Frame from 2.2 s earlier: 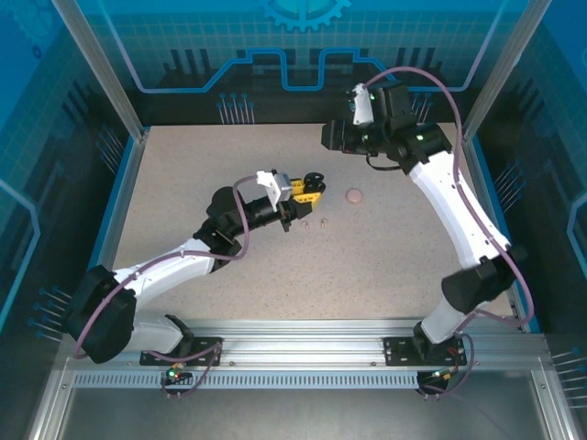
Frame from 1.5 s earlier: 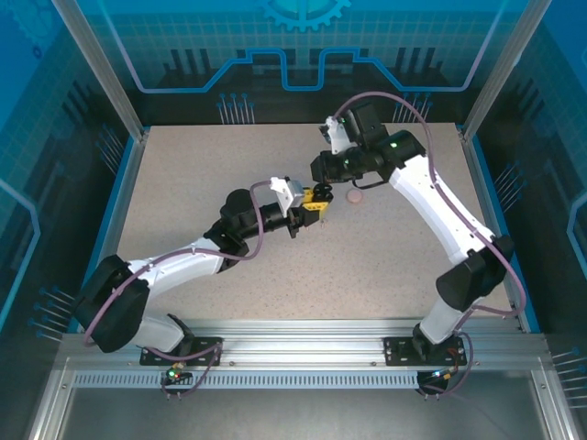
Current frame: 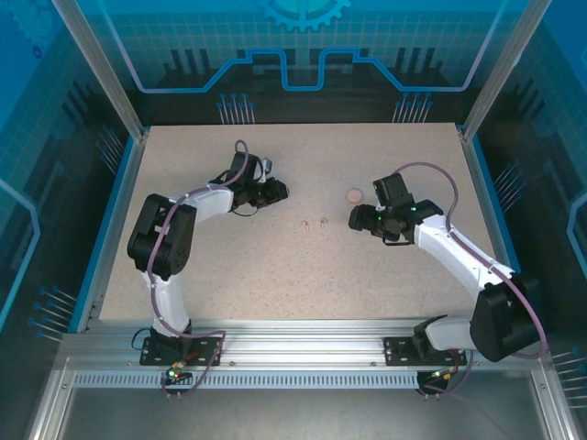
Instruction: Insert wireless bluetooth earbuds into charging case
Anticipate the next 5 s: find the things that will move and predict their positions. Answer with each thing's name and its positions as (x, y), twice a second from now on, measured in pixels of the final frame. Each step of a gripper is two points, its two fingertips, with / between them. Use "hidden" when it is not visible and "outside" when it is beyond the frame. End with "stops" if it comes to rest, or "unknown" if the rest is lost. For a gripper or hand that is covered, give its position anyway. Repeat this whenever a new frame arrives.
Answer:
pink charging case: (354, 195) (354, 195) (354, 195) hidden (354, 195) (354, 195) (354, 201) (355, 206) (347, 205) (329, 200) (321, 200)
robot's left gripper: (282, 193)/(286, 192) (272, 204)/(276, 202) (260, 206)/(275, 197) (228, 174)/(254, 161) (220, 159)/(246, 145) (214, 152)/(239, 137) (215, 152)/(240, 137) (230, 165)/(253, 152) (281, 200)/(303, 194) (298, 203)/(318, 199) (307, 200)/(321, 198)
robot's right gripper: (357, 220)/(378, 228) (355, 216)/(376, 224) (354, 209)/(379, 219) (354, 192)/(380, 205) (348, 184)/(371, 198) (345, 192)/(367, 203) (347, 194)/(365, 202) (350, 196)/(361, 200) (345, 199)/(354, 207) (325, 193)/(330, 205) (317, 192)/(322, 204)

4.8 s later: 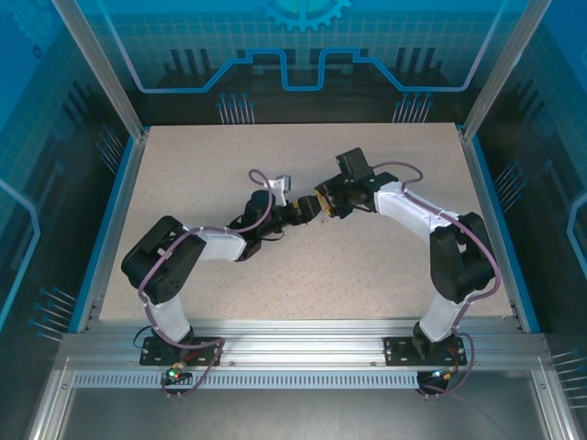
robot's left gripper: (304, 201)/(321, 198) (309, 199)/(321, 197) (314, 196)/(321, 195) (317, 193)/(320, 192) (316, 190)/(320, 189) (317, 189)/(321, 188) (311, 193)/(314, 192) (313, 192)/(315, 192) (314, 199)/(316, 200) (313, 196)/(315, 196) (313, 194)/(315, 195)
robot's right gripper: (320, 194)/(325, 206) (316, 191)/(321, 203) (314, 190)/(319, 202) (316, 188)/(320, 200) (315, 185)/(320, 198) (316, 182)/(322, 199) (354, 154)/(365, 179) (341, 198)/(358, 207) (320, 202)/(336, 206) (335, 204)/(351, 211) (328, 200)/(341, 204)

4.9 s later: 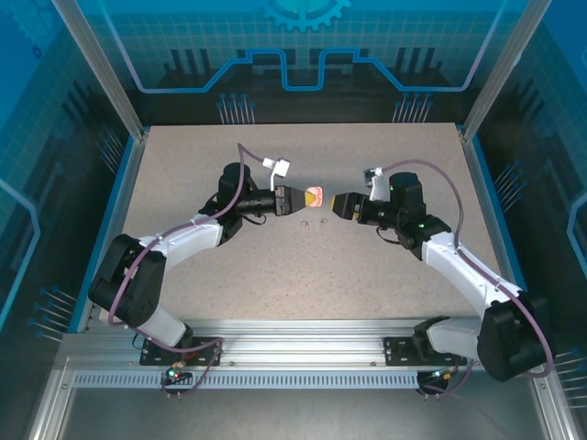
pink charging case: (314, 196) (314, 196) (313, 196) (312, 195) (313, 193) (316, 191) (320, 186) (325, 184) (320, 190) (312, 194) (312, 195)
robot's left gripper: (313, 194)/(315, 195) (313, 194)/(315, 195) (313, 194)/(315, 195) (312, 193)/(314, 194) (312, 192)/(314, 193) (308, 191)/(315, 193) (299, 190)/(308, 191) (297, 188)/(311, 195) (301, 194)/(313, 202) (306, 197)/(314, 202) (309, 199)/(314, 202)
robot's right gripper: (332, 200)/(345, 205) (322, 195)/(332, 198) (320, 199)/(329, 202) (318, 197)/(324, 199) (319, 196)/(319, 196) (323, 193)/(323, 193) (327, 191)/(327, 191) (337, 183)/(337, 183) (328, 189)/(328, 189) (320, 191)/(320, 191) (320, 191)/(320, 191)

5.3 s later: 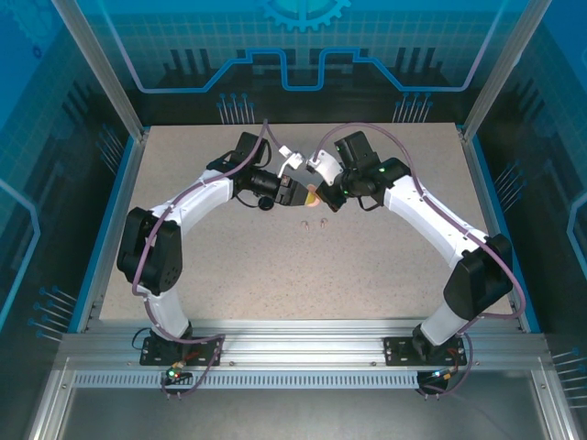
pink charging case: (312, 195) (313, 195) (313, 194) (313, 193) (296, 181) (274, 165) (262, 148) (265, 143) stops
robot's left gripper: (310, 196)/(315, 199) (311, 197)/(315, 200) (311, 197)/(316, 200) (313, 197)/(315, 199) (302, 200)/(304, 202) (274, 172)/(278, 174) (256, 145)/(261, 149) (265, 146)/(271, 150) stops
robot's right gripper: (320, 191)/(320, 191) (321, 190)/(321, 190) (321, 190)/(321, 190) (322, 189)/(322, 189) (323, 173)/(339, 164) (315, 192)/(333, 192) (300, 214)/(313, 211) (300, 221)/(311, 217) (300, 225)/(310, 221) stops

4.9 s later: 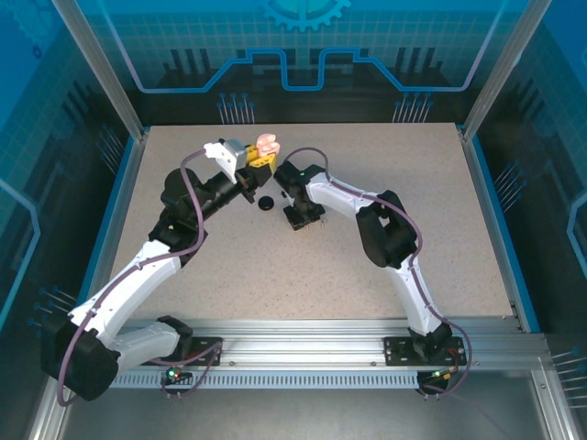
pink charging case: (268, 146) (269, 146) (271, 146) (273, 147) (278, 151) (284, 155) (294, 157) (304, 160) (312, 162) stops
robot's left gripper: (266, 147)/(272, 151) (268, 147)/(274, 152) (270, 148)/(276, 153) (271, 148)/(276, 152) (272, 147)/(277, 152) (284, 158)/(289, 163) (307, 167)/(312, 172) (311, 163)/(316, 168) stops
robot's right gripper: (300, 225)/(308, 222) (301, 225)/(306, 223) (302, 226)/(309, 224) (304, 226)/(307, 225) (310, 214)/(312, 213) (337, 150)/(340, 150) (324, 143)/(327, 142) (314, 155)/(316, 154) (314, 156)/(317, 155) (314, 160)/(316, 160) (307, 165)/(316, 161)

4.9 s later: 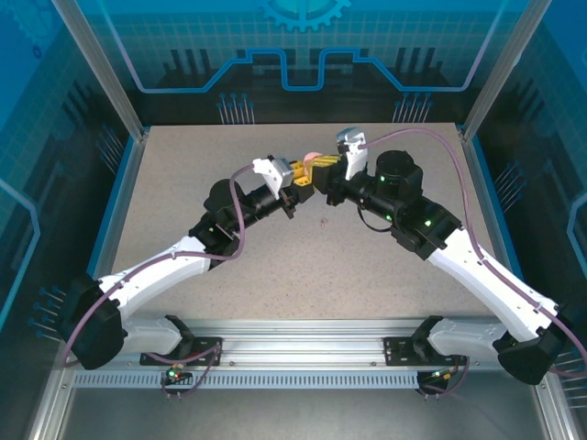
pink charging case: (313, 164) (313, 162) (301, 161) (294, 163) (292, 164) (292, 164) (292, 165) (292, 165) (292, 165) (293, 166) (295, 170)
pink earbud: hidden (309, 166) (297, 166) (291, 169) (290, 169) (289, 169) (289, 169) (289, 170) (289, 170) (289, 171) (292, 174)
robot's left gripper: (312, 164)/(317, 170) (311, 162)/(316, 167) (300, 161)/(305, 167) (292, 164)/(298, 170) (290, 164)/(296, 170) (290, 164)/(296, 169) (290, 165)/(296, 171) (290, 165)/(296, 171) (290, 165)/(296, 171) (290, 166)/(296, 172) (295, 170)/(300, 176)
robot's right gripper: (311, 164)/(314, 162) (316, 139)/(340, 131) (346, 154)/(370, 160) (326, 208)/(344, 213) (324, 215)/(340, 220) (322, 220)/(335, 224) (322, 220)/(331, 223) (323, 221)/(328, 223) (326, 220)/(330, 222) (332, 188)/(337, 190) (343, 150)/(349, 152)

